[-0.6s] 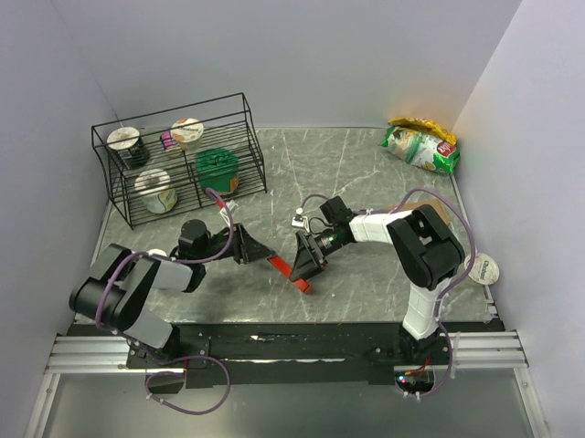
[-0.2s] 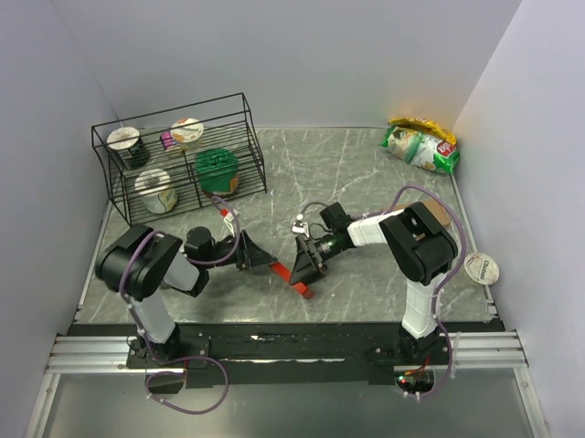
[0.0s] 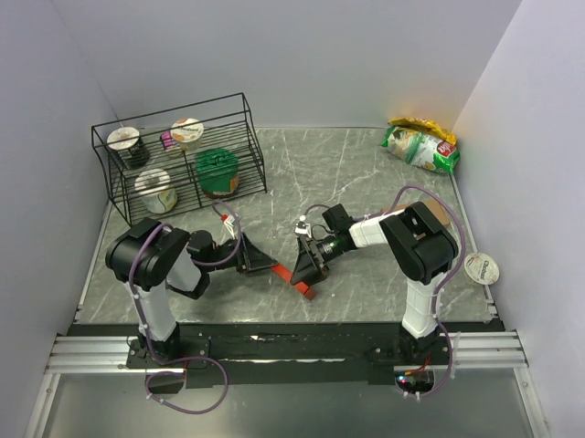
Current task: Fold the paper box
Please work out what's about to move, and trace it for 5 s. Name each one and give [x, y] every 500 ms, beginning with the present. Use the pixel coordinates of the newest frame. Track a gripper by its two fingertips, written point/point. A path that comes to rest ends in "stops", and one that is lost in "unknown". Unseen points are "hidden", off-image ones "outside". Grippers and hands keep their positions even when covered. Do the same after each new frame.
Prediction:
red paper box: [293, 280] [294, 280] [300, 284] [313, 297] [317, 302] stops
robot's left gripper: [274, 265]/[277, 263] [275, 262]/[278, 261] [276, 260]/[279, 260] [278, 262]/[278, 262] [278, 261]/[280, 262] [280, 268]/[293, 273] [280, 284]/[295, 288] [283, 286]/[297, 290] [283, 286]/[298, 290] [284, 286]/[300, 290] [289, 286]/[304, 291]
robot's right gripper: [291, 282]/[297, 287] [292, 281]/[298, 286] [293, 279]/[299, 286] [299, 262]/[309, 267] [307, 265]/[326, 264] [316, 315]/[344, 305] [312, 327]/[341, 312] [310, 328]/[338, 312] [312, 325]/[341, 309] stops

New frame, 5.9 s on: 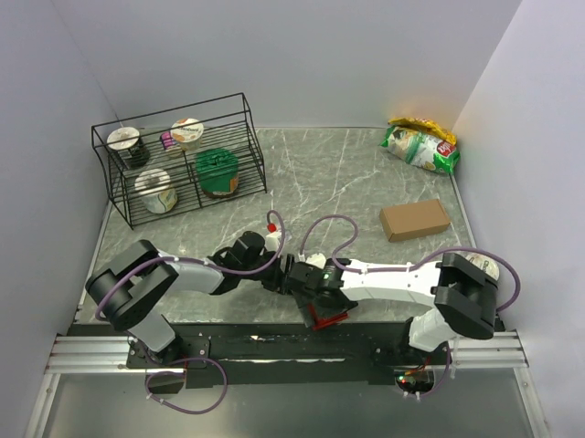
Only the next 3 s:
red paper box: [322, 303] [327, 304] [336, 304] [346, 276] [356, 228] [355, 214] [355, 212]
robot's left gripper: [292, 286]/[306, 291] [283, 280]/[296, 282] [279, 277]/[293, 278] [273, 265]/[287, 266] [260, 248]/[276, 248] [225, 220]/[248, 216] [189, 183]/[217, 177]
robot's right gripper: [315, 323]/[344, 311] [324, 323]/[348, 310] [334, 322]/[353, 312] [340, 293]/[358, 285] [346, 240]/[364, 236] [326, 198]/[355, 195] [369, 186]/[399, 190]

